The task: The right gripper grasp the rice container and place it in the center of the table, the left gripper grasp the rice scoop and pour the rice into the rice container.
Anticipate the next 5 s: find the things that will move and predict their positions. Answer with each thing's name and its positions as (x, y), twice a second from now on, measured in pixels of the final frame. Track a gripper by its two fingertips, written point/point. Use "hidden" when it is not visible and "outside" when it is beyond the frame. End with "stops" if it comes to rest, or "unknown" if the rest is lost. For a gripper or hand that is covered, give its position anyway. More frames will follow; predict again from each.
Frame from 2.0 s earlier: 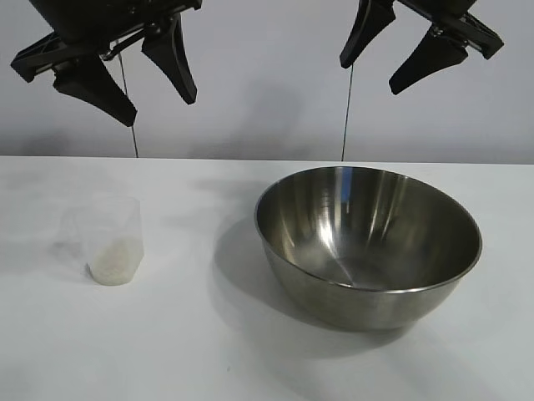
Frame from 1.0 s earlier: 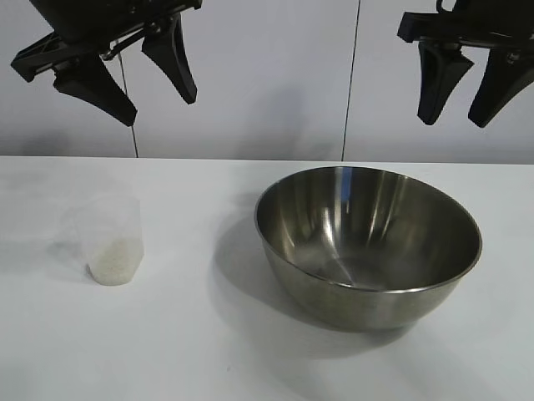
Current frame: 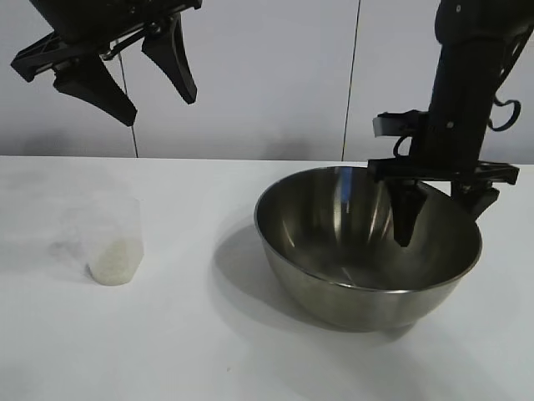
stainless steel bowl: (368, 246) (329, 230) (334, 162) (282, 202) (229, 242) stops
left gripper: (132, 124)/(192, 102) (132, 124)/(192, 102) (132, 124)/(192, 102) (132, 124)/(192, 102) (132, 124)/(192, 102) (132, 124)/(192, 102) (132, 124)/(192, 102) (134, 121)/(194, 99) (138, 112)/(197, 89) (137, 112)/(196, 89) (126, 100)/(185, 84)
right gripper: (403, 246)/(457, 241) (401, 245)/(414, 245) (400, 194)/(411, 195) (357, 225)/(369, 228) (314, 256)/(327, 261) (318, 225)/(358, 231) (335, 105)/(378, 117) (313, 81)/(355, 101) (320, 70)/(363, 89) (327, 74)/(369, 91) (327, 75)/(369, 91)

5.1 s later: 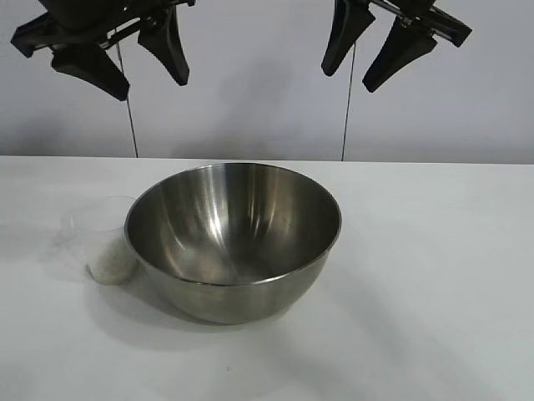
left gripper: (124, 99)/(184, 84) outside outside outside outside outside outside (14, 224)/(14, 217) (15, 230)/(15, 224) (32, 271)/(32, 264) (51, 258)/(52, 252)

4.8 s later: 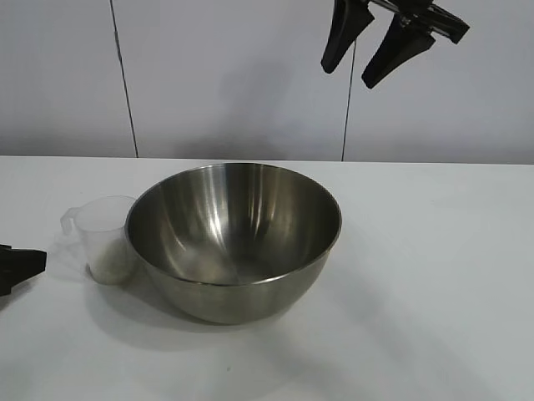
clear plastic rice scoop: (107, 240) (107, 240) (107, 240) (107, 240) (107, 240) (107, 240) (107, 240) (108, 237) (108, 237) (101, 235) (97, 188)
left gripper: (44, 264)/(45, 257) (66, 246)/(67, 240) (70, 244)/(70, 237) (69, 242)/(70, 236) (69, 245)/(70, 238) (72, 266)/(74, 261) (77, 247)/(77, 241) (86, 244)/(85, 238) (89, 230)/(88, 225) (82, 226)/(82, 221) (78, 182)/(77, 176)
right gripper: (327, 72)/(368, 87) (325, 70)/(366, 84) (325, 68)/(366, 83) (324, 67)/(365, 82) (324, 67)/(365, 82) (324, 67)/(364, 82) (322, 65)/(363, 81) stops

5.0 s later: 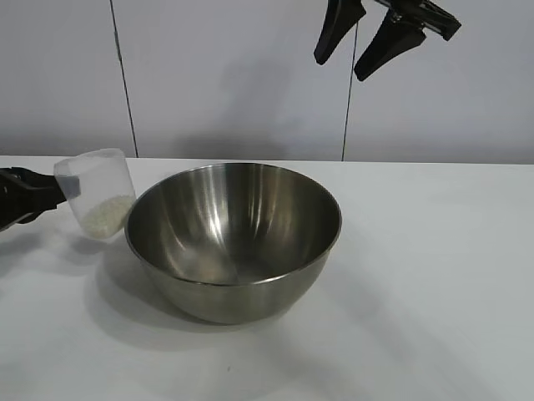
clear plastic rice scoop: (98, 193) (87, 126) (170, 161) (210, 155) (209, 154) (208, 150) (217, 148) (212, 149) (178, 102) (100, 51) (94, 97)
left gripper: (79, 188)/(78, 183) (70, 108)/(69, 102) (153, 135)/(154, 129) (195, 121)/(197, 115) (203, 111)/(205, 107) (223, 103)/(227, 99) (242, 111)/(245, 107) (233, 114)/(237, 110) (165, 69)/(168, 64) (97, 32)/(95, 22) (77, 90)/(75, 82)

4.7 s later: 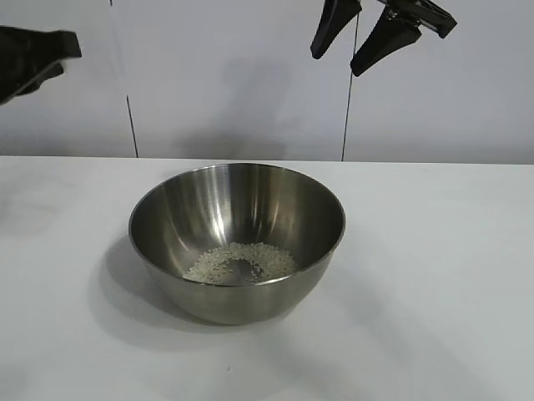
clear plastic rice scoop: (96, 55) (92, 131) (89, 206) (87, 248) stops
left gripper: (80, 50)/(78, 41) (75, 122)/(73, 114) (69, 194)/(68, 187) (44, 268)/(51, 250) (30, 222)/(37, 200) (57, 102)/(74, 86) (98, 46)/(126, 30) (127, 2)/(133, 0) outside outside (113, 45)/(125, 37)
right gripper: (316, 58)/(355, 75) (316, 58)/(355, 75) (316, 58)/(355, 75) (315, 58)/(355, 75) (315, 58)/(355, 75) (315, 58)/(355, 74) (315, 59)/(355, 76) (315, 58)/(355, 76) (312, 51)/(352, 68) (310, 38)/(348, 55) (308, 26)/(345, 43)

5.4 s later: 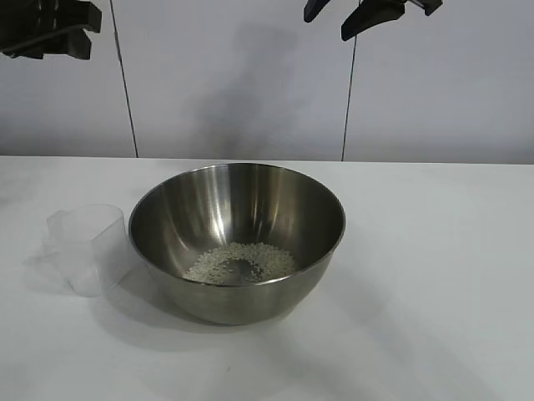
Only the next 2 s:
left gripper: (88, 52)/(99, 23) (59, 70)/(109, 63) (93, 79)/(140, 70) (82, 103)/(136, 89) (74, 110)/(143, 94)
right gripper: (307, 22)/(345, 39) (306, 17)/(344, 34) (306, 18)/(344, 36) (308, 38)/(347, 56) (314, 61)/(354, 79)

